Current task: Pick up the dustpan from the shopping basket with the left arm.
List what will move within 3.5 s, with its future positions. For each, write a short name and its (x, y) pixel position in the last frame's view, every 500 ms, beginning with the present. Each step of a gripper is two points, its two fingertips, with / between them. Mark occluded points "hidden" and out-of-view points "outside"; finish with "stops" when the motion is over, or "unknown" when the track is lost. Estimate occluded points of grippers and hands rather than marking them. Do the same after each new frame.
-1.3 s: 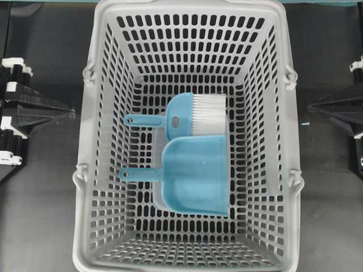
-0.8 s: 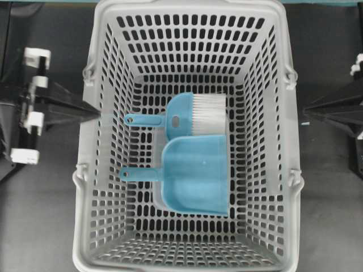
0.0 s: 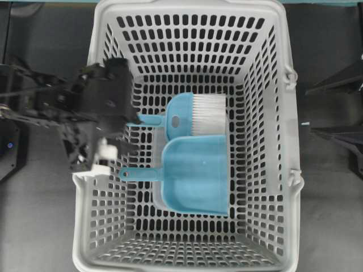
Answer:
blue dustpan: (186, 175) (186, 175) (187, 174) (192, 169) (195, 147) (191, 127) stops
robot's left gripper: (140, 121)/(138, 151) (148, 141)/(142, 183) (149, 151)/(145, 186) (155, 159)/(153, 176) (148, 130)/(147, 150) (143, 124)/(142, 144) stops

